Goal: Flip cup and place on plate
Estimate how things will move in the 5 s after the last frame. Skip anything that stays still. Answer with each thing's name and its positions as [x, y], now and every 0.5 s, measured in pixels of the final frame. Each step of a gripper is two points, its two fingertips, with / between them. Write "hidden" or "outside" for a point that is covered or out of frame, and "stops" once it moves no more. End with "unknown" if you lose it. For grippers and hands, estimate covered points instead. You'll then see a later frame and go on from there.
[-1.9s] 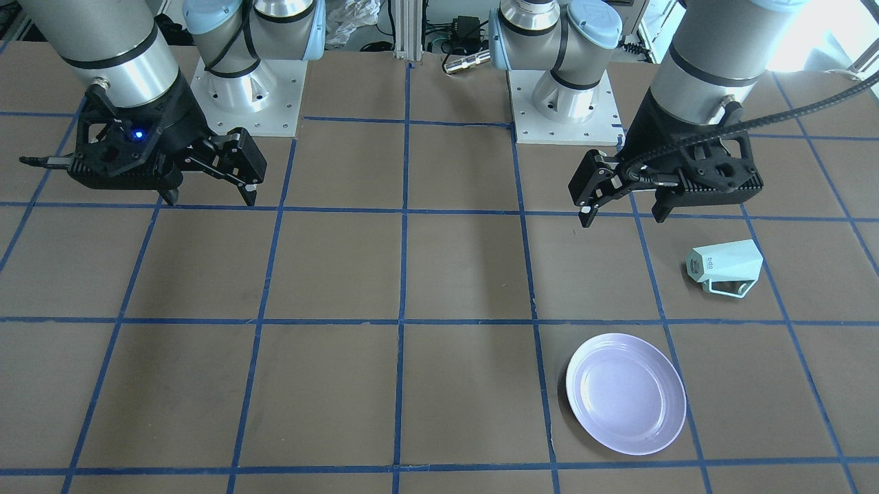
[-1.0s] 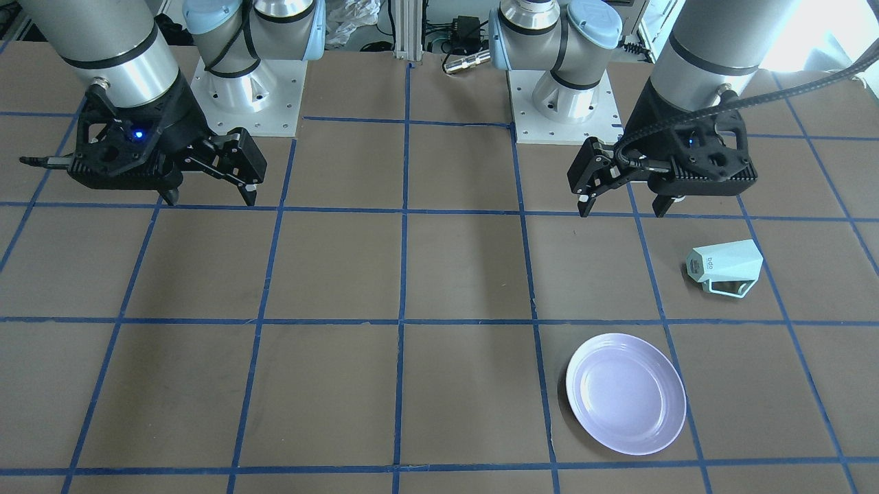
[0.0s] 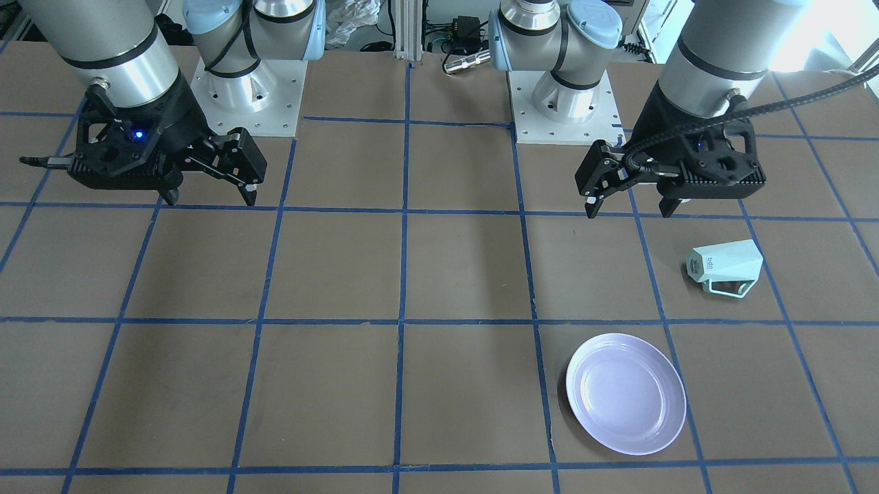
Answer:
robot's left gripper: [659, 214]/[591, 214] [722, 210]/[655, 208] [804, 202]/[746, 203] [823, 209]/[781, 206] [819, 229]/[792, 223] [793, 240]/[778, 232] [764, 240]/[757, 231] [749, 249]/[746, 239] [734, 253]/[733, 243] [728, 245]/[728, 244] [747, 240]/[747, 239]

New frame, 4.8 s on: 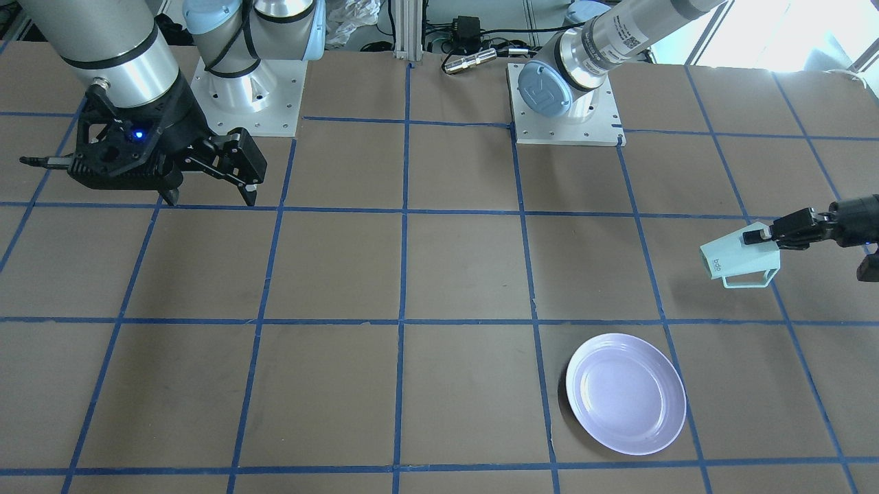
mint green cup: [740, 255] [725, 270] [710, 285] [696, 300] [673, 338] [650, 377] hidden hidden hidden hidden hidden
robot's left gripper: [742, 241]/[742, 239] [742, 235]/[741, 234] [718, 236]/[716, 234] [681, 272]/[679, 270] [654, 323]/[650, 322] [634, 352]/[630, 350] [619, 354]/[616, 353] [615, 358]/[612, 357] [617, 362]/[613, 360] [633, 368]/[603, 352] [653, 338]/[593, 315]

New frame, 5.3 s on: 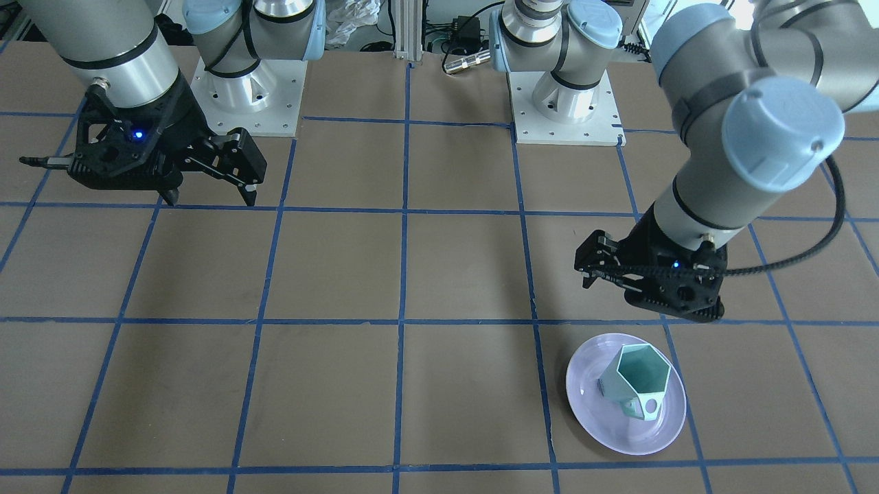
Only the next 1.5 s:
robot's left gripper: [651, 299]/[586, 283] [617, 226]/[549, 220] [609, 191]/[543, 186] [620, 180]/[555, 177]

